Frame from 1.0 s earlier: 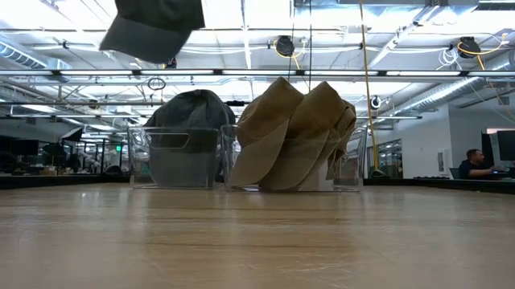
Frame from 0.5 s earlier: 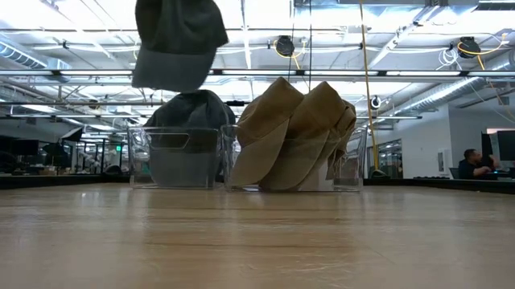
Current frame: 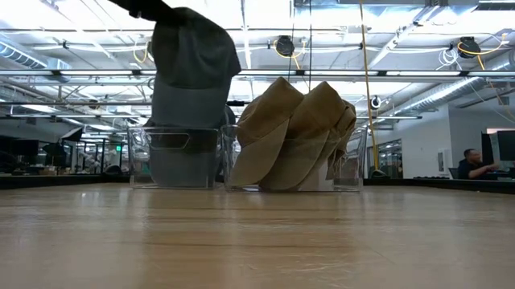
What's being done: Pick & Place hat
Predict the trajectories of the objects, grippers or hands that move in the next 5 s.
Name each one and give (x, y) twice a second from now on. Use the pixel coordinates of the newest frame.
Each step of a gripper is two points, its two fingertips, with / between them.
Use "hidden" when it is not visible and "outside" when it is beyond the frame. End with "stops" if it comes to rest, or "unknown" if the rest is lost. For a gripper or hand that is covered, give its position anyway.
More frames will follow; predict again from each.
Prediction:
dark gray baseball cap: (192, 71) (187, 104) (183, 127) (182, 134) (181, 141) stops
left black gripper: (186, 22)/(184, 18) (184, 57)/(182, 54) (184, 84)/(182, 81) (179, 96)/(180, 91) (171, 107)/(176, 101) (171, 53)/(173, 45) outside outside outside (92, 5)/(84, 0) (108, 16)/(97, 0)
right black gripper: outside outside outside outside outside outside outside outside (373, 0)/(383, 0) (371, 17)/(381, 2) (377, 44)/(388, 26)

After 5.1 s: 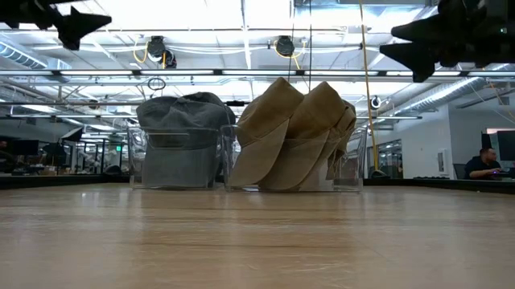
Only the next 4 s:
left black gripper: (112, 18)/(101, 0) (130, 50)/(121, 28) (138, 83)/(138, 66) (138, 89)/(141, 73) (138, 94)/(137, 77) stops
right black gripper: (379, 49)/(390, 31) (381, 56)/(393, 39) (380, 82)/(383, 70) (380, 89)/(383, 78) (385, 123)/(385, 113) stops

